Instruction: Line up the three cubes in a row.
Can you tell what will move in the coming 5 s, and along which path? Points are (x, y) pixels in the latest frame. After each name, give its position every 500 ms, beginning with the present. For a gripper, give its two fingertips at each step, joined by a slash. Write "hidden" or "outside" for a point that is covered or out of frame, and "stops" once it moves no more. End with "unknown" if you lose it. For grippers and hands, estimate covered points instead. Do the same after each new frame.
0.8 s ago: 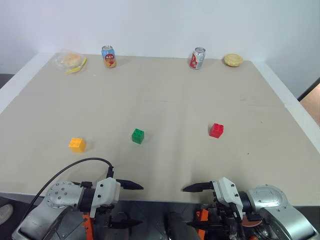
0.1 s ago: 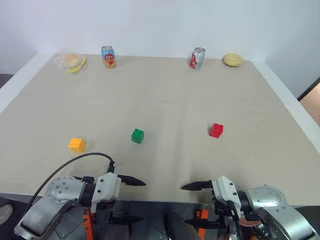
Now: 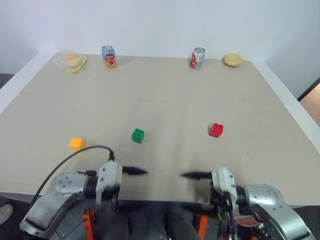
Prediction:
red toy cube: (216, 130) (216, 130) (216, 130) (216, 130) (203, 133) (193, 157) (191, 165) stops
green toy cube: (138, 136) (138, 136) hidden hidden (138, 136) (138, 136) (138, 136) (138, 136) (137, 136) (144, 142) (153, 158)
left gripper: (147, 173)/(146, 206) (159, 114)/(174, 131) (164, 111)/(180, 129) (168, 109)/(185, 126) (162, 125)/(173, 147) (154, 142)/(159, 168) (143, 134)/(152, 156) (133, 125)/(148, 138) (131, 127)/(146, 134) (140, 138)/(151, 145) (153, 153)/(159, 165)
right gripper: (181, 175)/(183, 206) (211, 106)/(235, 113) (212, 115)/(232, 120) (212, 123)/(228, 127) (200, 129)/(199, 136) (190, 152)/(187, 165) (183, 145)/(182, 167) (173, 128)/(171, 153) (169, 118)/(163, 142) (174, 128)/(171, 153) (184, 143)/(184, 170)

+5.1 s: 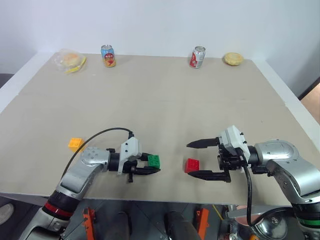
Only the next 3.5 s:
yellow toy cube: (77, 145) (77, 145) hidden (77, 145) (77, 145) (80, 145) (129, 156) (126, 164)
left gripper: (155, 157)/(161, 170) (161, 158)/(164, 174) (148, 130)/(157, 150) (85, 128)/(105, 137) (70, 140)/(92, 145) (74, 141)/(91, 144) (137, 154)/(138, 164) (134, 161)/(133, 173)
right gripper: (186, 145)/(187, 173) (188, 147)/(189, 175) (180, 130)/(179, 158) (156, 115)/(153, 142) (145, 109)/(141, 136) (145, 110)/(141, 136) (168, 136)/(168, 164) (176, 137)/(173, 164)

